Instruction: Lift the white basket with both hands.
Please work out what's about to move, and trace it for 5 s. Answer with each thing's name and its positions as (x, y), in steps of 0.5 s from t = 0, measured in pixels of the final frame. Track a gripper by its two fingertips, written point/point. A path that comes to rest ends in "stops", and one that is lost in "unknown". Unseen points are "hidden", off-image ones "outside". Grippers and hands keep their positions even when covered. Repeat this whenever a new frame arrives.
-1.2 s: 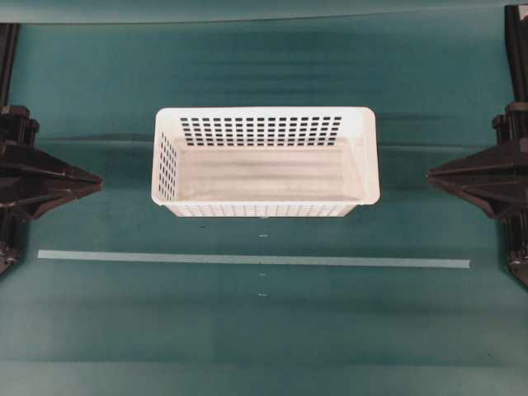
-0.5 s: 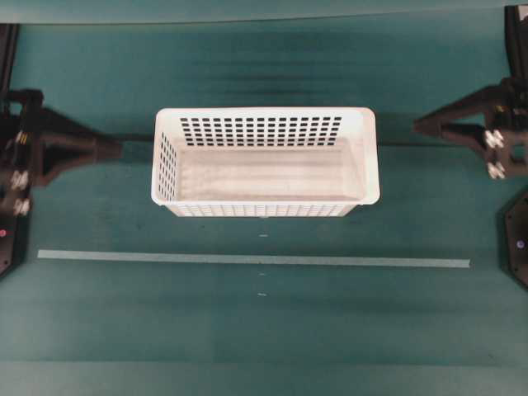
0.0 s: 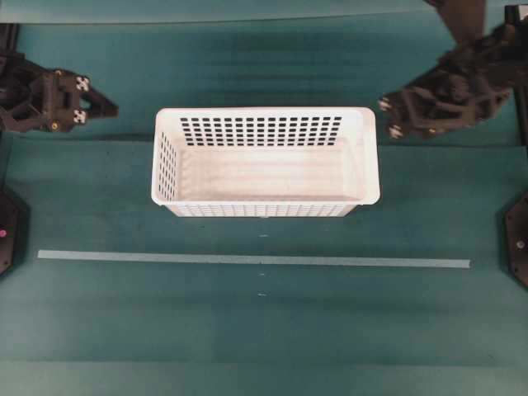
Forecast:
white perforated plastic basket: (265, 162) (265, 162) (265, 162) (265, 162) (265, 162) (265, 162) (265, 161) (267, 157) (268, 166) (263, 212) (264, 234)
robot's left gripper: (121, 106)/(121, 106) (136, 117)/(136, 117) (130, 134)/(156, 137) (136, 145)/(187, 151) (156, 162)/(206, 167) (161, 164)/(208, 170) (185, 166)/(190, 167) (189, 156)/(195, 157) (185, 168)/(190, 169) (177, 222)/(182, 223) (179, 245)/(184, 246)
robot's right gripper: (384, 126)/(384, 126) (396, 130)/(398, 129) (363, 133)/(412, 125) (337, 142)/(394, 137) (329, 148)/(383, 146) (333, 155)/(382, 155) (348, 158)/(359, 158) (361, 150)/(372, 150) (357, 164)/(369, 165) (354, 216)/(366, 216) (353, 239)/(365, 239)

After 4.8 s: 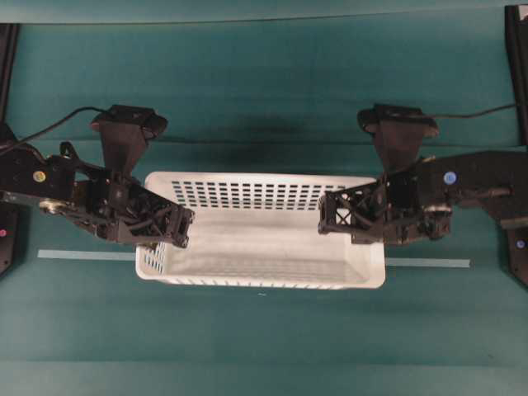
white perforated plastic basket: (261, 230) (267, 238) (263, 242) (263, 240) (264, 240) (267, 241) stops
robot's left gripper: (174, 235)/(180, 236) (181, 249)/(186, 250) (179, 249)/(184, 250) (180, 249)/(185, 250) (178, 248)/(190, 251) (155, 239)/(203, 251) (135, 218)/(175, 231) (105, 183)/(115, 217) (104, 159)/(92, 224) (86, 143)/(68, 219) (78, 139)/(57, 216)
robot's right gripper: (351, 233)/(363, 233) (353, 237)/(364, 237) (350, 243)/(361, 242) (344, 239)/(355, 239) (323, 240)/(363, 240) (322, 237)/(376, 236) (347, 214)/(405, 214) (318, 194)/(351, 169) (386, 194)/(390, 130) (433, 200)/(426, 126) (448, 201)/(439, 126)

